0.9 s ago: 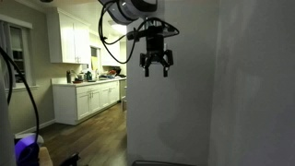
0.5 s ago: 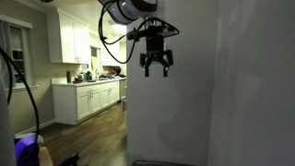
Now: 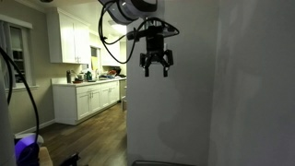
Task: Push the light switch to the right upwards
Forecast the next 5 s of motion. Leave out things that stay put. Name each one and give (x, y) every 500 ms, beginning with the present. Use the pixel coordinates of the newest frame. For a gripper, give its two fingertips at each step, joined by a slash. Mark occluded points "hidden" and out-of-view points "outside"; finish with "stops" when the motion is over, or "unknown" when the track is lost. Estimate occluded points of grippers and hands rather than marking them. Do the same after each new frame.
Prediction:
black two-finger gripper: (147, 76)/(165, 76) (150, 72)/(169, 71) (159, 69)/(170, 68) (164, 65)/(168, 65) (166, 62)/(168, 61) (168, 58)/(170, 58) (168, 57)/(170, 57) (164, 54)/(166, 54) (160, 52)/(161, 52) stops

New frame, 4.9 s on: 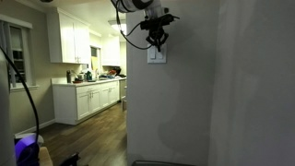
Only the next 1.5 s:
black two-finger gripper: (159, 52)/(160, 51) (161, 52)/(162, 51) (163, 52)/(165, 51) (165, 52)/(166, 51)

